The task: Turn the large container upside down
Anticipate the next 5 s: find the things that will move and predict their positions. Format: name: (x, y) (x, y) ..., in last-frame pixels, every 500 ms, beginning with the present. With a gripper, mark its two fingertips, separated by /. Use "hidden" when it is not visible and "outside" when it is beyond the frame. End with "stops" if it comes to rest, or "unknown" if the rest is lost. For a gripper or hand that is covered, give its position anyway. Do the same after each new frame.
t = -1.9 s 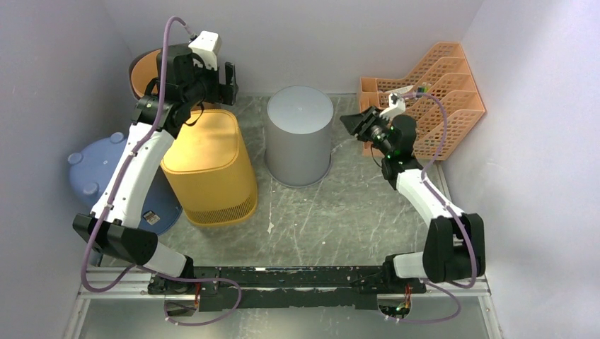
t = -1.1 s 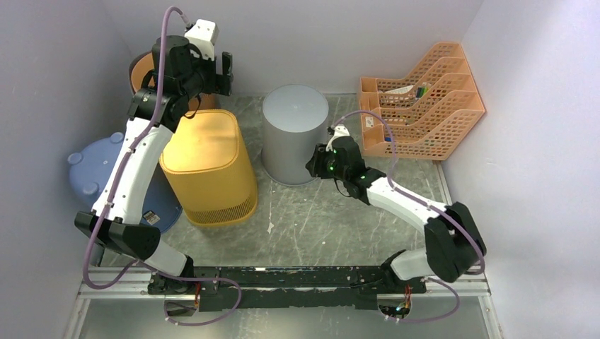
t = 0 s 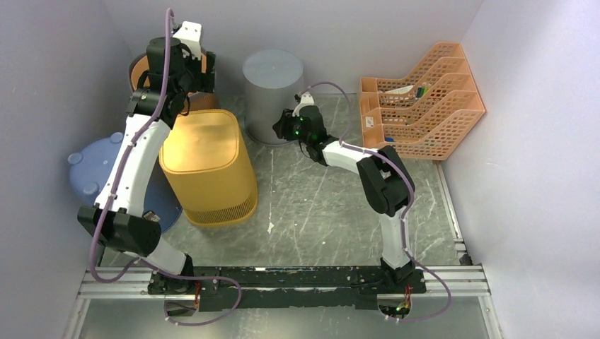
orange bucket: (174, 92) (174, 92) (174, 91) (173, 91) (172, 91) (172, 91) (172, 91) (170, 89) (154, 82) (123, 60) (140, 47)
dark grey mesh basket: (172, 101) (172, 101) (172, 101) (172, 101) (172, 101) (172, 101) (172, 101) (170, 100) (160, 100) (153, 103) (152, 105)
robot's left gripper: (180, 70)/(209, 75) (190, 72)/(212, 78) (197, 76)/(218, 80) (193, 74)/(212, 78) (192, 70)/(212, 73) (191, 70)/(210, 73) (191, 75)/(209, 78) (200, 74)/(208, 75) (195, 73)/(195, 73) (160, 22)/(160, 22) (173, 12)/(173, 12)
robot's right gripper: (274, 126)/(282, 126) (281, 122)/(289, 121) (289, 134)/(298, 132) (291, 137)/(299, 135) (292, 138)/(300, 136) (294, 138)/(302, 136) (295, 138)/(303, 137) (300, 142)/(308, 140) (304, 143)/(312, 141) (308, 147)/(316, 145) (319, 131)/(328, 130)

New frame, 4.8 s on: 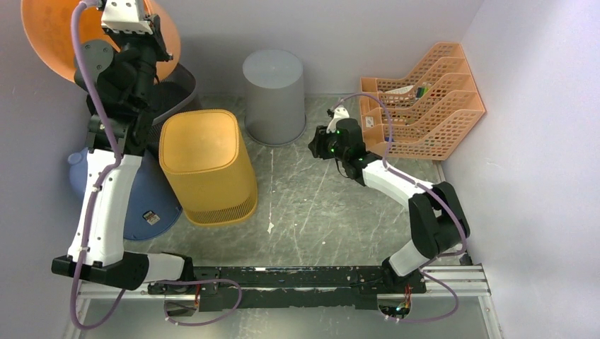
orange bucket: (101, 39) (195, 59) (257, 81) (284, 116) (279, 123) (285, 134) (288, 140) (288, 140) (288, 140) (297, 137) (321, 136)
robot's left gripper: (156, 14)/(156, 14) (191, 29)/(191, 29) (240, 85)/(240, 85) (290, 113)/(290, 113) (300, 140)/(300, 141) (301, 135)/(312, 148) (262, 69)/(289, 82) (197, 68)/(226, 68) (193, 71)/(223, 71) (189, 71)/(219, 71) (187, 68)/(217, 68)
robot's right gripper: (310, 145)/(318, 144) (337, 111)/(347, 111) (364, 88)/(378, 91) (366, 90)/(381, 92) (367, 98)/(382, 100) (367, 100)/(382, 103) (335, 114)/(351, 111) (276, 133)/(292, 115) (263, 153)/(275, 135) (270, 150)/(271, 149) (298, 134)/(299, 134)

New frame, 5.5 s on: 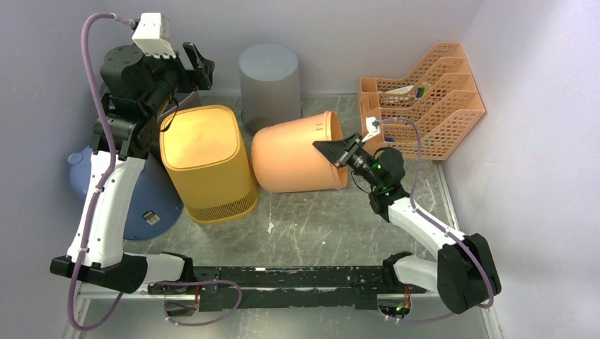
orange bucket: (299, 153) (300, 140) (295, 135) (299, 132) (316, 131) (321, 146) (321, 193) (326, 198) (330, 203) stops
robot's left gripper: (180, 61)/(211, 62) (178, 52)/(210, 53) (179, 47)/(210, 48) (181, 50)/(213, 51) (184, 52)/(215, 54) (195, 60)/(224, 63) (197, 62)/(227, 64) (196, 61)/(226, 64) (197, 62)/(227, 65) (204, 67)/(232, 70) (195, 71)/(224, 72)
robot's right gripper: (315, 141)/(316, 141) (335, 137)/(335, 137) (323, 118)/(323, 119) (334, 121)/(334, 122) (352, 135)/(351, 136) (355, 154)/(354, 156) (341, 171)/(340, 178) (346, 139)/(346, 144) (335, 93)/(346, 95) (330, 116)/(351, 114) (331, 146)/(362, 137)

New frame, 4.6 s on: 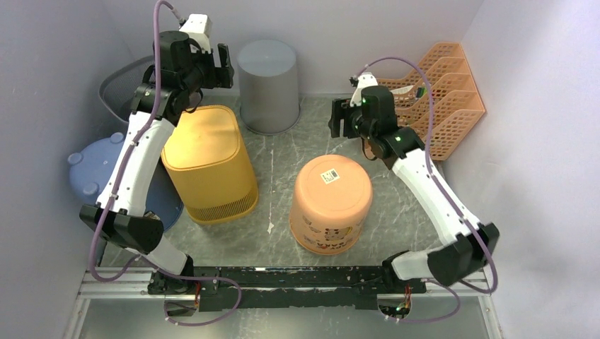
orange bucket: (331, 203) (331, 203) (331, 203) (331, 203) (331, 203) (331, 203) (322, 198) (297, 178) (291, 166) (290, 167) (301, 184)
dark grey mesh basket: (152, 105) (152, 105) (152, 105) (150, 104) (146, 102) (123, 65) (129, 49) (137, 29) (179, 23) (200, 21) (204, 20)
robot's left gripper: (204, 68)/(233, 70) (184, 72)/(213, 72) (183, 82)/(208, 82) (193, 91)/(203, 91) (190, 82)/(191, 82) (174, 31)/(176, 31) (169, 18)/(171, 18) outside outside outside outside
robot's right gripper: (331, 123)/(352, 120) (331, 159)/(361, 149) (334, 175)/(364, 164) (340, 188)/(368, 175) (339, 199)/(366, 184) (337, 207)/(361, 191) (329, 203)/(353, 187) (303, 179)/(325, 164) (265, 160)/(285, 142) (261, 168)/(280, 147) (233, 224)/(243, 193)

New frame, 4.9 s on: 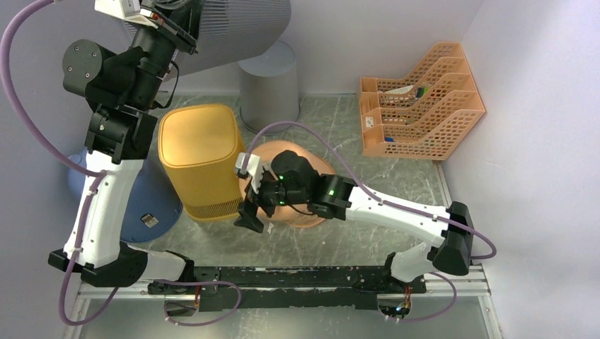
orange bucket: (292, 184) (356, 189) (364, 180) (365, 179) (364, 179) (364, 179) (364, 179) (364, 179) (364, 179) (363, 179) (358, 174)
dark grey mesh basket: (204, 21) (199, 17) (197, 17) (193, 20) (200, 27) (206, 32) (205, 32) (199, 32) (200, 33) (203, 38) (198, 43)
yellow bin: (206, 162) (206, 162) (206, 162) (202, 152) (184, 135) (170, 123) stops
robot's left gripper: outside outside outside outside (196, 8)/(197, 9) (204, 15)/(205, 16) (203, 15)/(205, 15) (187, 11)/(188, 11) (195, 15)/(196, 15) (204, 23)/(205, 23) (203, 27)/(204, 27)
robot's right gripper: (235, 222)/(245, 191) (240, 219)/(253, 190) (234, 222)/(247, 195) (224, 187)/(243, 168) (202, 153)/(222, 138) (201, 132)/(221, 119) (221, 136)/(244, 120) (271, 154)/(298, 139) (314, 173)/(344, 162) (353, 174)/(386, 180) (337, 170)/(370, 170)

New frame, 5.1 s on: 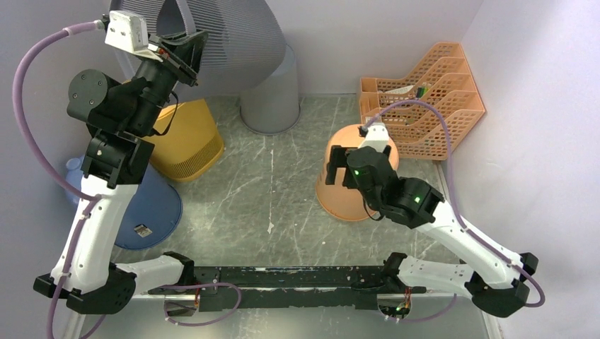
orange bucket: (356, 172) (360, 171) (374, 166) (418, 169) (428, 169) stops
dark grey mesh basket: (197, 44) (186, 57) (188, 65) (196, 73) (219, 90) (239, 119) (248, 135) (253, 130) (257, 126) stops
robot's left gripper: (202, 30)/(204, 31) (202, 55)/(204, 55) (204, 64)/(205, 64) (211, 70)/(212, 71) (234, 84)/(235, 85) (252, 103)/(252, 104) (274, 138)/(275, 139) (287, 130)/(290, 132) (286, 117)/(307, 135) (241, 50)/(272, 62) (173, 54)/(204, 52)
robot's right gripper: (328, 164)/(361, 164) (296, 173)/(325, 165) (316, 167)/(345, 165) (359, 159)/(388, 166) (375, 163)/(404, 173) (364, 145)/(394, 153) (360, 143)/(391, 149) (358, 144)/(388, 149) (357, 145)/(388, 149) (327, 127)/(357, 122) (257, 120)/(282, 97)

